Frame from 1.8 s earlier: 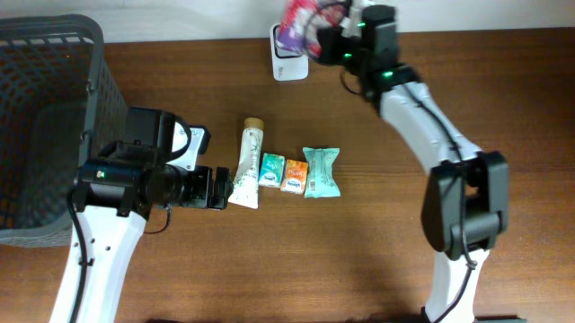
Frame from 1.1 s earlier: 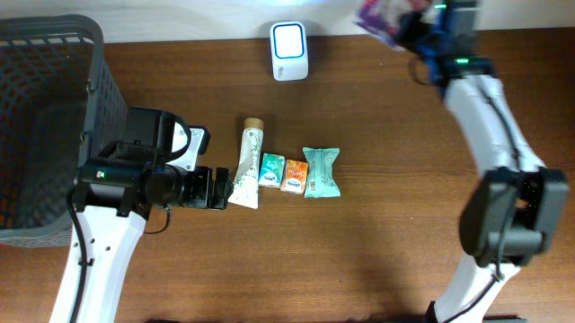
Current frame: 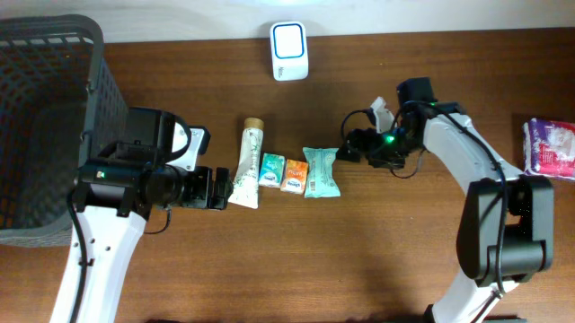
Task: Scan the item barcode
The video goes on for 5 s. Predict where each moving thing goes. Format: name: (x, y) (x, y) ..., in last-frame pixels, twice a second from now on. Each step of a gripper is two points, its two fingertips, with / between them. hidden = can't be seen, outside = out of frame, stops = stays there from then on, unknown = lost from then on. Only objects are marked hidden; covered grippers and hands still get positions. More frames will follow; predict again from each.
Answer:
mint green wipes pouch: (322, 172) (320, 172) (308, 113) (320, 95) (366, 141) (392, 170) (385, 174) (384, 175) (386, 176) (332, 149) (328, 106)
robot's right gripper: (336, 155)/(365, 160) (312, 175)/(320, 176) (304, 108)/(306, 108) (292, 65)/(292, 65) (365, 129)/(365, 129) (386, 169)/(395, 167) (386, 169)/(387, 169) (354, 171)/(377, 162) (385, 175)/(393, 173) (313, 168)/(314, 168) (360, 161)/(379, 164)

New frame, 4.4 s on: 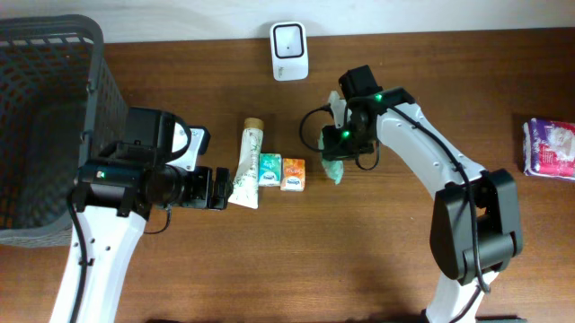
mint green wipes pouch: (332, 158) (329, 115) (325, 72) (321, 29) (370, 67) (420, 105) (470, 144) (488, 150) (507, 156) (514, 158) (514, 158)
orange tissue packet: (293, 175) (293, 175) (293, 175) (293, 175) (293, 175) (293, 175) (293, 175) (293, 175) (293, 175) (293, 178) (308, 186)
robot's right gripper: (325, 154)/(326, 154) (355, 151)/(372, 157) (345, 180)/(360, 178) (317, 29)/(319, 29) (291, 26)/(294, 25) (438, 70)/(439, 71) (465, 113)/(479, 119) (492, 146)/(503, 149) (324, 143)/(357, 146) (288, 176)/(310, 173) (294, 188)/(295, 188)

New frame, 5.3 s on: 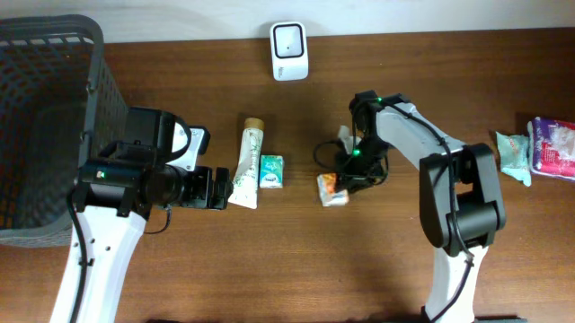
orange tissue packet: (332, 189) (325, 183) (318, 177) (331, 193) (338, 191) (337, 163) (322, 145) (318, 150) (343, 169) (377, 175) (369, 177)
robot's right gripper: (336, 190)/(345, 190) (313, 181)/(334, 175) (320, 179)/(320, 179) (352, 184)/(362, 191) (336, 183)/(351, 184) (328, 173)/(328, 173) (332, 130)/(332, 130) (314, 139)/(314, 139) (365, 152)/(365, 152) (372, 169)/(376, 168) (357, 173)/(381, 168)

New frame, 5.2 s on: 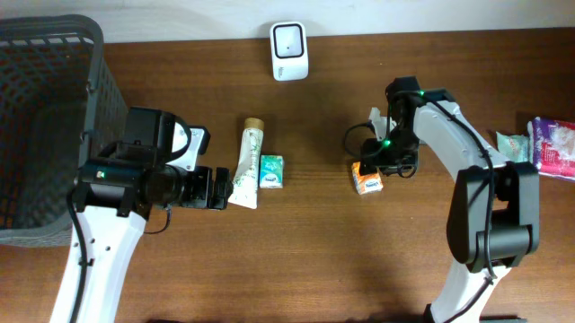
orange tissue packet: (367, 178) (350, 130) (316, 4) hidden hidden (499, 119) hidden (500, 118) stops
robot's right gripper: (360, 173)/(379, 172) (364, 144)/(364, 144) (315, 8)/(316, 8) (292, 29)/(292, 29) (485, 90)/(485, 90) (478, 104)/(508, 116) (324, 132)/(362, 121) (256, 159)/(294, 154) (254, 158)/(292, 156) (271, 159)/(289, 157) (274, 165)/(286, 165)

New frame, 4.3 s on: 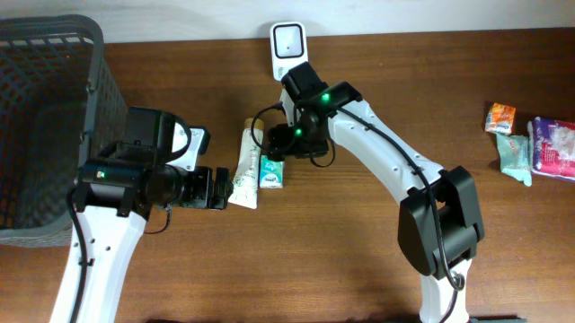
teal tissue packet: (271, 171) (272, 172) (273, 173) (305, 181) (324, 185) (311, 116) (307, 53) hidden (503, 123) hidden hidden
white tube with gold cap: (248, 165) (248, 165) (248, 165) (248, 165) (248, 165) (248, 165) (248, 165) (248, 165) (248, 165) (252, 166) (270, 171)
robot's right gripper: (266, 156)/(295, 153) (273, 162)/(287, 162) (277, 175)/(278, 175) (313, 180)/(313, 180) (323, 178)/(345, 177) (311, 164)/(311, 164) (306, 19)/(306, 19) (351, 23)/(351, 23) (484, 111)/(523, 123) (305, 115)/(338, 112) (240, 156)/(251, 154)

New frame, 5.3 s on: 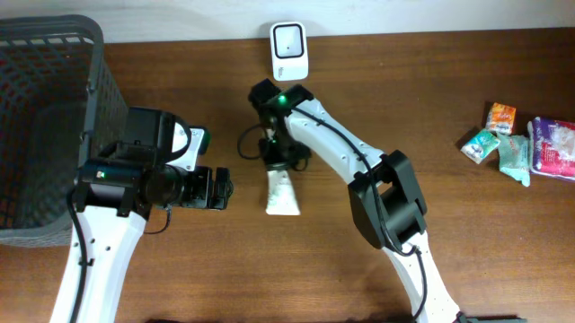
white tube with gold cap: (280, 174) (337, 172) (340, 174) (340, 174) (332, 177) (323, 181) (335, 179) (352, 174) (367, 169) (375, 170) (404, 179)
robot's right gripper: (278, 169)/(278, 169) (314, 173)/(346, 163) (326, 171)/(341, 166) (317, 157)/(317, 157) (348, 151)/(369, 156) (296, 173)/(333, 158) (313, 177)/(317, 175) (355, 159)/(367, 155) (389, 123)/(431, 130) (362, 164)/(375, 169) (412, 173)/(413, 173)

